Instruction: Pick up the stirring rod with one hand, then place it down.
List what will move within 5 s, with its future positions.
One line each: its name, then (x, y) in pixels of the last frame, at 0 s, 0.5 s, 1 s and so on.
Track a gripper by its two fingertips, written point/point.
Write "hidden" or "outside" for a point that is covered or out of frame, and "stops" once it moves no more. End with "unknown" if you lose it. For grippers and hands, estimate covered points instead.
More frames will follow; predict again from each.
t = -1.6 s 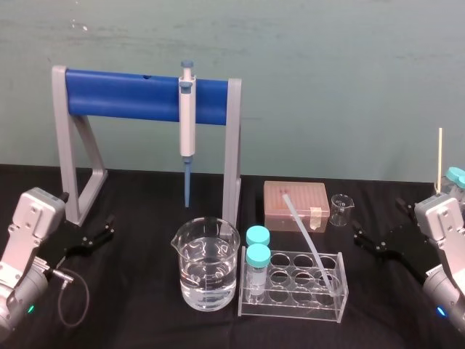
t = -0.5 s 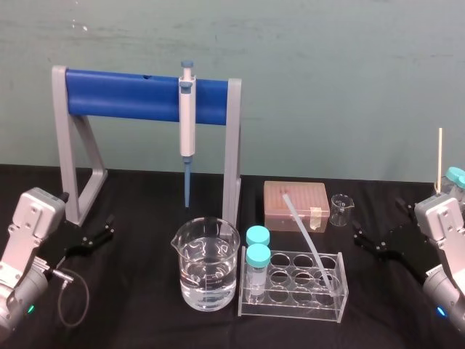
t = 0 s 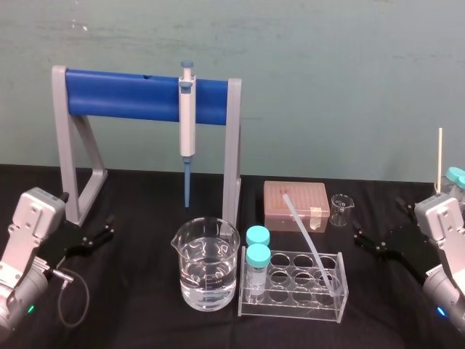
robot's right gripper: (355, 220)/(395, 200) (355, 220)/(395, 200) (355, 220)/(395, 200) (349, 207)/(391, 184) (311, 208)/(351, 175) (290, 209)/(324, 177) (279, 218)/(309, 189) (276, 222)/(305, 194) (275, 222)/(304, 195) (275, 222)/(303, 196) (282, 215)/(297, 201)

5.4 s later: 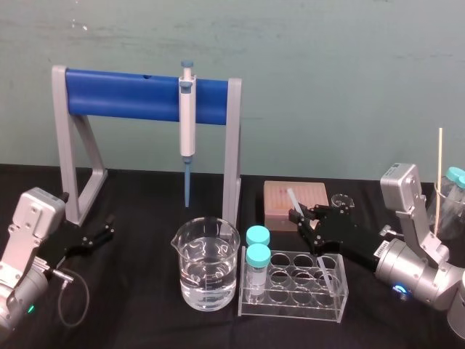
translucent white stirring rod: (312, 241) (312, 241) (313, 234) (320, 210) (336, 185) (333, 196) stops
robot's right gripper: (289, 211)/(294, 207) (291, 211)/(293, 208) (292, 203)/(295, 201) (303, 177)/(306, 174) (324, 153)/(327, 150) (322, 163)/(326, 161) stops

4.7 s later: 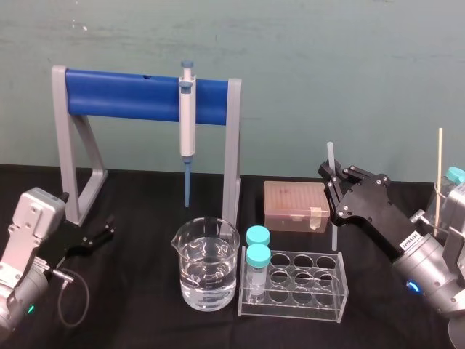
translucent white stirring rod: (333, 196) (333, 196) (333, 196) (333, 196) (331, 199) (328, 206) (327, 211) (326, 215) (324, 223) (323, 230) (321, 235)
robot's right gripper: (322, 163)/(326, 161) (322, 163)/(326, 161) (322, 163)/(326, 161) (322, 163)/(326, 161) (319, 166)/(323, 163) (317, 174)/(321, 171) (314, 177)/(318, 174) (315, 182)/(318, 180) (310, 195)/(313, 192) (308, 203)/(311, 200) (308, 202)/(311, 200)

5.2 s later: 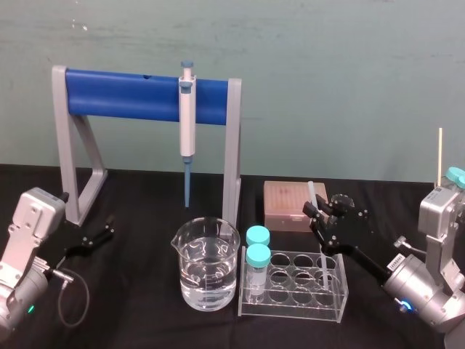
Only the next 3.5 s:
translucent white stirring rod: (320, 236) (312, 244) stops
robot's right gripper: (305, 203)/(312, 198) (296, 207)/(317, 191) (291, 212)/(323, 187) (294, 206)/(328, 180) (317, 180)/(358, 156) (352, 193)/(394, 180) (351, 209)/(392, 199) (351, 209)/(391, 199)

